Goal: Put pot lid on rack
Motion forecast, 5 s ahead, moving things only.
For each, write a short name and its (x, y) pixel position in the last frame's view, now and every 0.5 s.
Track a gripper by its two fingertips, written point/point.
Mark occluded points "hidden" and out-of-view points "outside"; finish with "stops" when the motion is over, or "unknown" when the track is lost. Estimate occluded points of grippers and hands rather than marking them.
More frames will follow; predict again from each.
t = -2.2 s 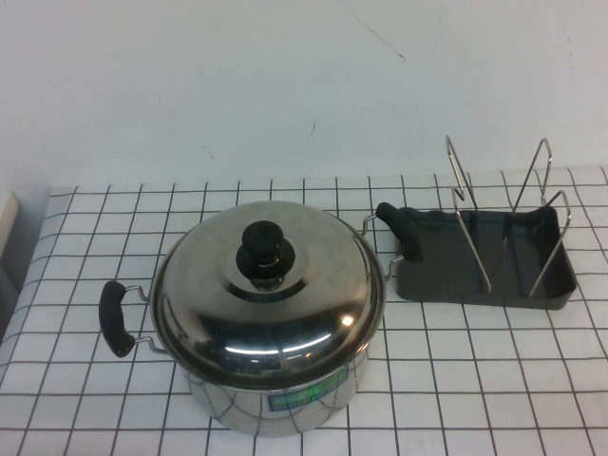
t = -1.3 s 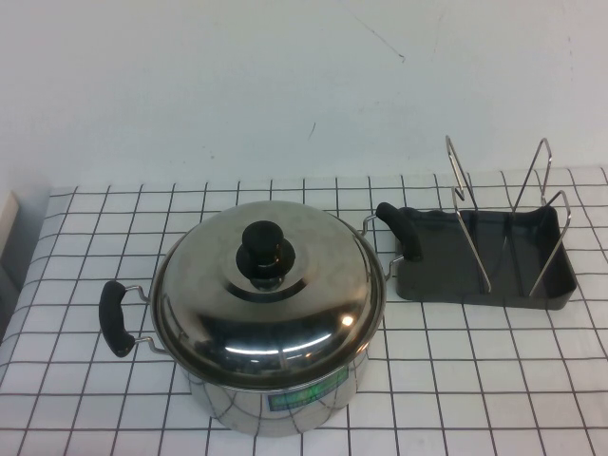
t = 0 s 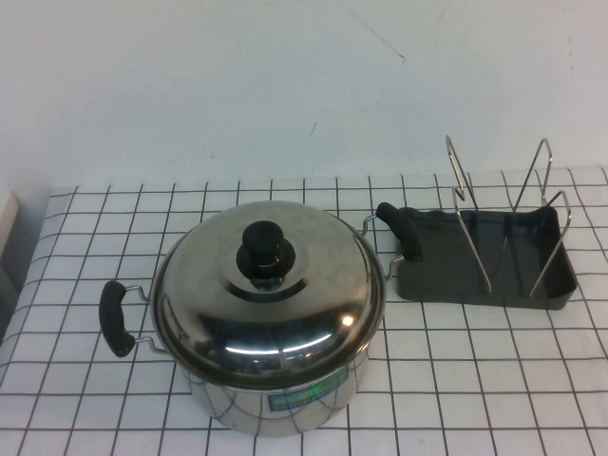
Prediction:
steel pot lid with black knob: (268, 293) (268, 293) (268, 293) (268, 293) (268, 293) (269, 294) (301, 273) (382, 219) (448, 219) (483, 251) (538, 237)
robot's left gripper: outside outside (32, 153)/(33, 153) (216, 217)/(217, 218) (244, 229)/(299, 260) (267, 233)/(303, 247) (270, 204)/(301, 216) (320, 99)/(354, 113) (416, 84)/(455, 100) (443, 101)/(484, 114) (474, 156)/(511, 175)

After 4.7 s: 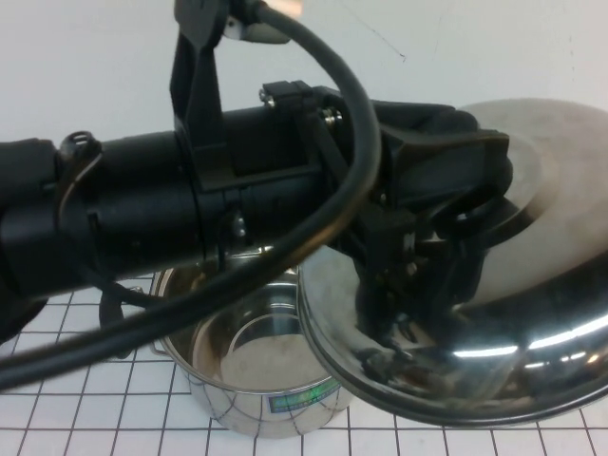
steel pot lid with black knob: (492, 262) (568, 220) (591, 144) (558, 150) (526, 156) (493, 162) (500, 184) stops
robot's left gripper: (458, 118)/(497, 134) (488, 175)/(522, 199) (479, 145)/(511, 168) (391, 257)/(391, 257) (349, 309)/(349, 309) (351, 296)/(351, 297) (354, 285)/(354, 285) (354, 289)/(355, 289) (245, 291)/(245, 291) (93, 259)/(93, 259) (61, 322)/(61, 322)
robot's right gripper: outside outside outside (542, 85)/(546, 85) (474, 128)/(479, 128) (464, 161)/(469, 161) (455, 166)/(481, 165) (534, 136)/(552, 144) outside outside outside

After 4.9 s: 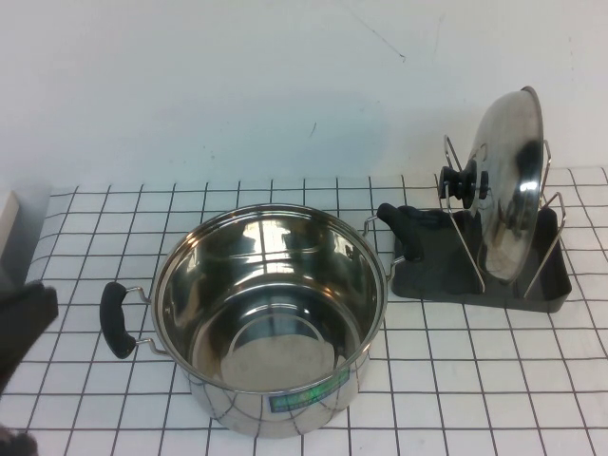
robot's left gripper: (56, 298)/(56, 299) (89, 362)/(90, 362) (90, 363)/(90, 363) (63, 366)/(63, 366) outside outside outside outside outside stops

